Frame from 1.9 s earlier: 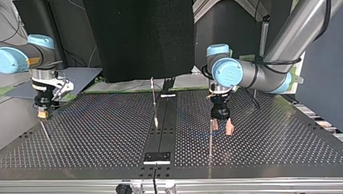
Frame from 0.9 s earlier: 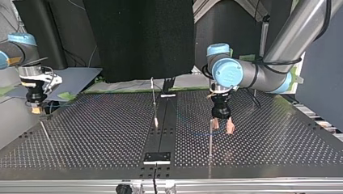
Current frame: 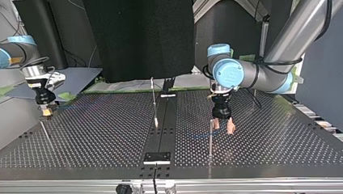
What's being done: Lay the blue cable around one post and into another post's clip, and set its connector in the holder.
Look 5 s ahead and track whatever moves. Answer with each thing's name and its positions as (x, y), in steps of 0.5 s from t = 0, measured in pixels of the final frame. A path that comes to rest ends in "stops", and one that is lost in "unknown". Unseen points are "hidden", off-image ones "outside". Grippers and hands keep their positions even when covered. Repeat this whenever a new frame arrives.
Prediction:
robot's right gripper: (50, 110) (43, 109) (41, 110) (46, 113) (47, 112) (46, 113) (46, 113) (48, 113) (47, 113) stops

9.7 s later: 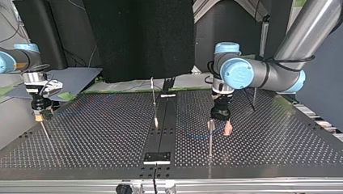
robot's left gripper: (219, 125) (227, 119) (230, 115) (225, 112) (222, 109) (208, 102) (208, 93) (210, 103) (213, 112) (218, 113) (219, 113)

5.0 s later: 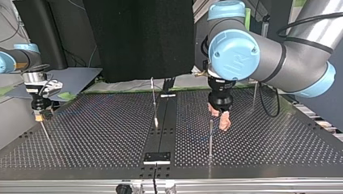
robot's left gripper: (219, 113) (219, 113) (219, 113) (218, 113) (205, 103) (188, 88) (174, 73) (186, 72) (189, 62) (193, 50) (197, 42)

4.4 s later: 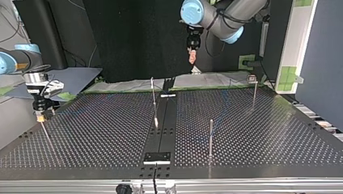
robot's left gripper: (192, 52) (196, 43) (198, 39) (194, 47) (195, 53) (194, 57) (194, 61) (195, 63) (195, 62) (196, 62) (198, 62)

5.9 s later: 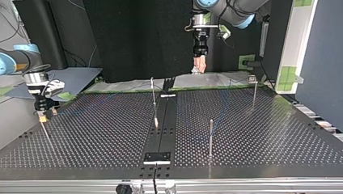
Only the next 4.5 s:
robot's right gripper: (48, 116) (47, 115) (48, 115) (50, 115) (51, 115) (54, 115) (57, 113) (62, 111) (69, 108) (90, 100)

